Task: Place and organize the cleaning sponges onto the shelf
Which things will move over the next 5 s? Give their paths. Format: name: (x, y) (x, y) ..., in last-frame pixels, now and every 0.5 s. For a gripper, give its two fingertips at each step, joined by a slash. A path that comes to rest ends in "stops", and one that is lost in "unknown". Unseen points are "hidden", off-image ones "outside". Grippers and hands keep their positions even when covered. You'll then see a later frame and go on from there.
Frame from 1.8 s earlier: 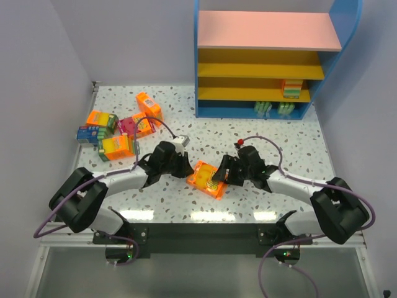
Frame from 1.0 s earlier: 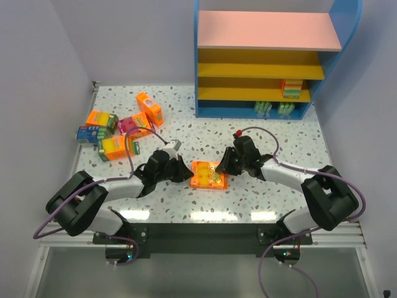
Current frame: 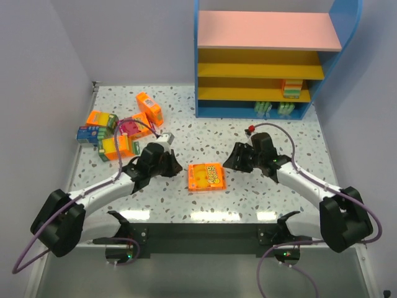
orange Scrub Daddy box: (207, 177) (209, 178) (211, 175) (235, 139) (264, 94) (260, 104) (281, 85) (297, 71) (303, 64) (305, 60) (304, 61)
robot's left gripper: (181, 167)/(181, 167) (191, 178)/(191, 178) (187, 176)/(187, 176) (171, 157)/(172, 157) (169, 158)/(170, 158) (169, 161)/(169, 161) (168, 163)/(168, 163) stops
robot's right gripper: (223, 165)/(231, 167) (215, 172)/(222, 173) (220, 171)/(221, 171) (252, 133)/(252, 133) (277, 98)/(277, 98) (274, 109)/(274, 109) (293, 91)/(293, 91) (307, 77)/(307, 77) (310, 64)/(310, 64) (311, 60)/(311, 63) (312, 60)/(309, 70)

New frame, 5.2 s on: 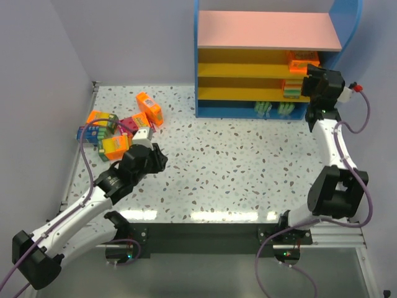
orange-wrapped multicolor sponge pack: (118, 148) (118, 148) (120, 147) (122, 145) (155, 145) (198, 164) (215, 175) (214, 175) (213, 176) (214, 176) (223, 168)
robot's left gripper: (160, 158)/(166, 157) (125, 139)/(139, 132) (108, 138)/(119, 131) (111, 145)/(120, 139) (149, 143)/(155, 141) (191, 159)/(195, 158) (206, 169)/(209, 168) (207, 172)/(209, 171) (206, 172)/(208, 171) (207, 172)/(208, 172) (194, 164)/(202, 162)
robot's right gripper: (310, 65)/(306, 77) (264, 109)/(270, 121) (239, 149)/(248, 156) (237, 156)/(247, 161) (237, 161)/(248, 166) (228, 170)/(239, 174) (224, 169)/(232, 175) (219, 176)/(226, 182) (219, 177)/(220, 177) (217, 176)/(219, 177) (223, 173)/(223, 173)

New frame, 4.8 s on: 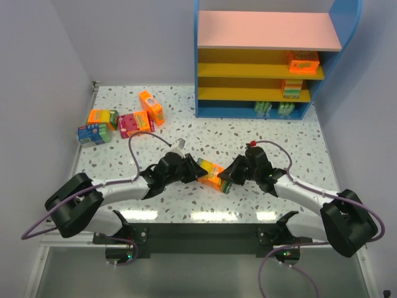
orange-wrapped multicolor sponge pack: (214, 176) (242, 151) (257, 120) (262, 98) (264, 88) (266, 86) stops
orange Scrub Daddy box: (151, 107) (151, 107) (151, 107) (151, 107) (151, 107) (151, 107) (151, 107) (151, 107) (151, 107) (152, 108) (160, 111)
robot's left gripper: (203, 173)/(207, 171) (168, 146)/(180, 142) (163, 161)/(176, 157) (159, 165)/(173, 161) (156, 164)/(169, 161) (151, 164)/(166, 159) (147, 163)/(164, 157) (137, 150)/(156, 142) (143, 103)/(161, 97) (143, 99)/(161, 93) (147, 120)/(149, 119)
robot's right gripper: (219, 176)/(219, 176) (246, 154)/(246, 154) (261, 124)/(261, 124) (264, 97)/(264, 97) (266, 84)/(266, 84) (267, 78)/(267, 81) (275, 82)/(274, 90) (266, 100)/(265, 107) (252, 137)/(257, 142) (249, 154)/(256, 160) (247, 159)/(254, 165)

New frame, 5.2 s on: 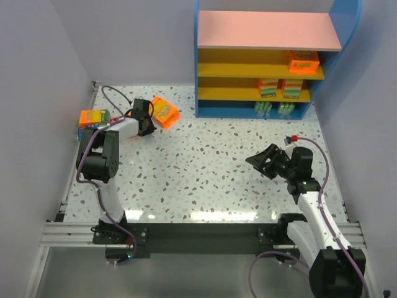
orange Scrub Daddy box: (163, 112) (163, 113) (164, 115) (182, 139) (214, 166) (228, 171) (228, 171) (226, 169) (226, 169) (228, 166) (242, 127)
robot's left gripper: (150, 131)/(150, 131) (155, 103)/(155, 103) (161, 108)/(161, 108) (179, 135)/(179, 135) (216, 163)/(216, 163) (229, 163)/(229, 163) (227, 167)/(227, 167) (228, 159)/(228, 159) (227, 159)/(227, 159) (210, 154)/(210, 154) (174, 128)/(174, 128)
robot's right gripper: (247, 159)/(254, 166) (246, 162)/(253, 169) (247, 164)/(254, 170) (246, 165)/(253, 171) (245, 170)/(253, 177) (237, 178)/(245, 184) (236, 176)/(241, 182) (232, 174)/(237, 180) (234, 175)/(234, 175) (239, 173)/(239, 174) (259, 133)/(259, 133)

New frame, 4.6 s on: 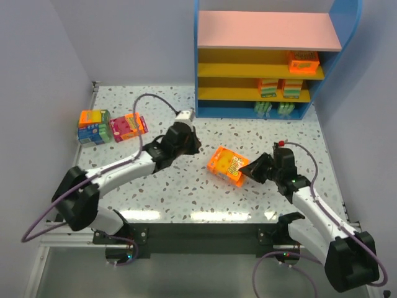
orange Scrub Daddy box: (228, 166) (246, 117) (260, 83) (267, 68) (271, 62) stops
pink and orange Scrub Mommy box: (128, 127) (128, 127) (128, 127) (128, 127) (128, 127) (128, 127) (128, 127) (128, 127) (129, 126) (133, 124) (183, 144)
robot's left gripper: (200, 144)/(200, 144) (172, 133)/(172, 133) (164, 146)/(164, 146) (163, 153)/(163, 153) (162, 155)/(162, 155) (161, 155)/(161, 155) (151, 152)/(151, 152) (139, 139)/(139, 139) (123, 120)/(123, 120) (125, 124)/(125, 124) (175, 140)/(175, 140)
robot's right gripper: (240, 170)/(240, 170) (262, 120)/(262, 120) (268, 91)/(268, 91) (270, 71)/(270, 71) (272, 64)/(272, 64) (275, 65)/(274, 72) (273, 72)/(272, 83) (265, 92)/(268, 100) (239, 155)/(243, 158) (239, 158)/(243, 161) (238, 163)/(244, 166)

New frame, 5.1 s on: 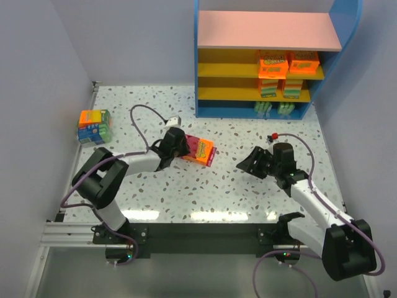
pink and orange Scrub Mommy box: (197, 150) (219, 161) (222, 165) (220, 165) (222, 134) (229, 88) (235, 71) (239, 62) stops
robot's left gripper: (188, 148)/(188, 148) (210, 157)/(210, 157) (215, 161)/(215, 161) (206, 159)/(208, 158) (165, 136)/(181, 130) (153, 145)/(170, 140) (142, 150)/(159, 144) (138, 150)/(156, 144) (135, 150)/(154, 144) (133, 147)/(153, 140) (109, 129)/(126, 118)
robot's right gripper: (237, 166)/(244, 169) (232, 170)/(240, 174) (230, 166)/(234, 169) (232, 166)/(232, 166) (236, 140)/(236, 140) (242, 93)/(242, 94) (240, 71)/(240, 71) (243, 67)/(243, 67) (242, 63)/(241, 71) (248, 66)/(247, 77) (219, 129)/(227, 134)

